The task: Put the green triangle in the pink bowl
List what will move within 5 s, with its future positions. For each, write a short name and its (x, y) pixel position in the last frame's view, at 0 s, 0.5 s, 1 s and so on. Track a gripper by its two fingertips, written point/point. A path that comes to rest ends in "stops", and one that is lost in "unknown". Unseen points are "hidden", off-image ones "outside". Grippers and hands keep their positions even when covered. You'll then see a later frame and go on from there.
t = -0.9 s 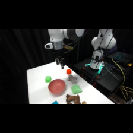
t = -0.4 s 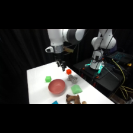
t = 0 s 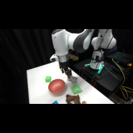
green pyramid block: (76, 89) (76, 89) (76, 89) (76, 89) (76, 89) (76, 89) (76, 90) (76, 90) (78, 88) (75, 81) (68, 74)
gripper: (63, 73)/(68, 78) (74, 80)/(81, 87) (77, 82)/(84, 89) (76, 83)/(83, 89) (75, 84)/(81, 90) (74, 86)/(81, 91) (75, 87)/(80, 91) (76, 88)/(79, 91) (78, 87)/(81, 89) (75, 79)/(79, 81) (67, 71)/(69, 73)

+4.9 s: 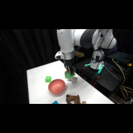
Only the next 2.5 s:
green pyramid block: (70, 74) (63, 73) (61, 74) (61, 76) (60, 82) (58, 87)
gripper: (69, 73)/(72, 75) (63, 70)/(65, 72) (60, 73)/(62, 75) (60, 74)/(62, 76) (58, 72)/(63, 77) (58, 72)/(64, 77)

